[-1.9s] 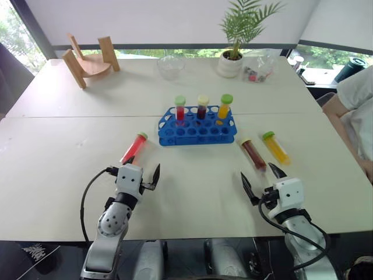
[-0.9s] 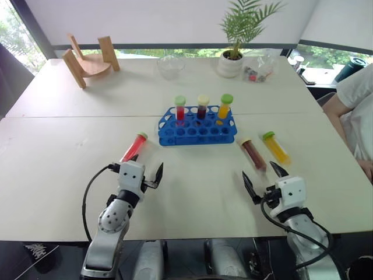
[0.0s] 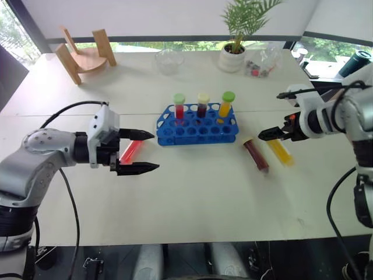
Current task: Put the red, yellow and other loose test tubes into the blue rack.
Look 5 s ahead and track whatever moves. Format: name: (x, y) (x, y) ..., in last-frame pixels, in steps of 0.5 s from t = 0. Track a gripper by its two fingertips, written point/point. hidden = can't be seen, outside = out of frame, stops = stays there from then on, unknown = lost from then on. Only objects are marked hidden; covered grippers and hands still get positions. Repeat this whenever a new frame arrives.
yellow test tube with green cap: (277, 148) (277, 148) (282, 146) (255, 104) (233, 106) (223, 113) (222, 111) (223, 112) (224, 112) (224, 116) (224, 121)
left gripper: (155, 136)/(160, 166) (153, 136)/(159, 165) (152, 135)/(157, 164) (147, 125)/(157, 154) (149, 121)/(160, 149) (150, 123)/(161, 150) (151, 122)/(162, 149) (152, 122)/(163, 150) stops
right gripper: (258, 137)/(266, 132) (265, 143)/(272, 135) (268, 142)/(274, 135) (246, 95)/(258, 91) (228, 96)/(243, 95) (217, 104)/(232, 103) (215, 103)/(230, 101) (217, 103)/(232, 101) (218, 104)/(233, 102) (215, 109)/(233, 104) (210, 116)/(233, 106)

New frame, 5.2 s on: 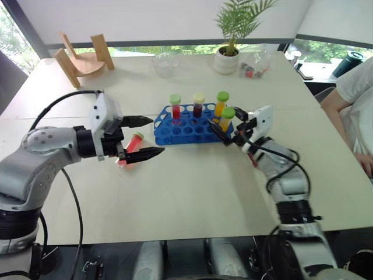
brown test tube with cream cap: (249, 152) (249, 152) (251, 152) (236, 147) (208, 128) (200, 119) (199, 118) (199, 117) (199, 117) (200, 117) (200, 122)
left gripper: (154, 121)/(165, 149) (158, 126)/(169, 154) (161, 126)/(172, 154) (158, 124)/(170, 151) (153, 119)/(165, 146) (152, 117)/(163, 144) (152, 118)/(164, 145) stops
right gripper: (207, 120)/(233, 107) (233, 139)/(247, 127) (236, 151)/(243, 146) (224, 147)/(233, 140) (198, 125)/(211, 119) (191, 112)/(206, 109) (191, 111)/(205, 109) (191, 111)/(205, 109) (191, 110)/(206, 108) (192, 111)/(206, 108) (190, 120)/(208, 115)

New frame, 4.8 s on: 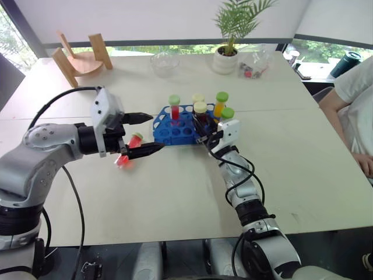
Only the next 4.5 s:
red test tube with green cap: (129, 150) (129, 150) (129, 150) (134, 133) (141, 111) (158, 101) (175, 108) (180, 114) (183, 115) (182, 121)
left gripper: (154, 117)/(166, 144) (149, 124)/(162, 150) (134, 134)/(143, 144) (134, 123)/(144, 130) (139, 107)/(150, 113) (153, 100)/(166, 104) (170, 107)/(183, 111) (174, 113)/(187, 117) (178, 113)/(191, 118) (177, 113)/(192, 122)
right gripper: (192, 115)/(207, 114) (188, 128)/(210, 118) (211, 164)/(214, 133) (218, 166)/(218, 133) (220, 160)/(222, 129) (218, 156)/(221, 127) (215, 154)/(221, 125) stops

